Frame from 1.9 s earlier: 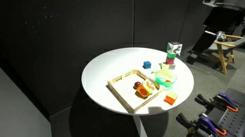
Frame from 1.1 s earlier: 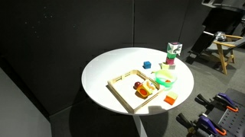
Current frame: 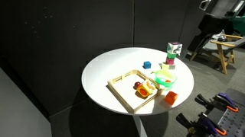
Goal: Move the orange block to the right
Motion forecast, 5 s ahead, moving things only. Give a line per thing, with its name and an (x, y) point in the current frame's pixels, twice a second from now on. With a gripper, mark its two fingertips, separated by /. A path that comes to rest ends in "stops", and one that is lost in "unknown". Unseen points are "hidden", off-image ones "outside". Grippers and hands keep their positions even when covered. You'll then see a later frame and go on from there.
gripper: (196, 53)/(188, 59) (191, 54)/(182, 59) (185, 58)/(176, 63) (183, 66)/(175, 71) (183, 69)/(175, 74) (183, 69)/(175, 75) (184, 73)/(176, 79) (183, 76)/(175, 82) (182, 80)/(175, 86) (180, 83)/(173, 90) (178, 86)/(172, 94)

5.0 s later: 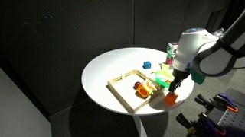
orange block: (171, 98) (171, 98) (171, 98) (171, 98) (171, 98) (171, 98) (172, 98) (174, 95) (176, 89) (179, 80) (183, 73)
gripper: (178, 86)/(172, 94) (176, 88)/(170, 96) (176, 89)/(170, 97) (176, 90)/(170, 98) (177, 91)/(171, 99) (175, 94)/(171, 99) (175, 94)/(172, 99) (177, 91)/(174, 96) (180, 85)/(176, 89) (183, 77)/(179, 80) (188, 70)/(182, 72)

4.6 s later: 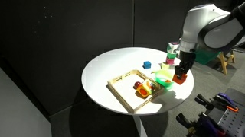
orange block: (180, 78) (184, 71) (189, 65) (191, 63) (189, 63) (187, 64) (187, 65) (187, 67) (187, 68) (189, 71) (188, 74)
gripper: (184, 75)/(179, 79) (189, 69)/(182, 71) (194, 64)/(187, 65) (196, 62)/(189, 63) (194, 63)/(187, 64) (191, 64)/(185, 65) (190, 65)/(184, 66) (191, 66)/(185, 67) (191, 68)/(185, 69) (193, 70)/(186, 71) (193, 71)/(187, 72)

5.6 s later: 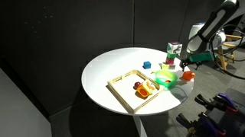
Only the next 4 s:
gripper: (195, 69)/(183, 71) (192, 68)/(181, 70) (191, 66)/(181, 69) (193, 65)/(184, 69) (195, 63)/(186, 68) (194, 62)/(186, 67) (195, 61)/(187, 67) (200, 61)/(192, 67) (201, 61)/(193, 67)

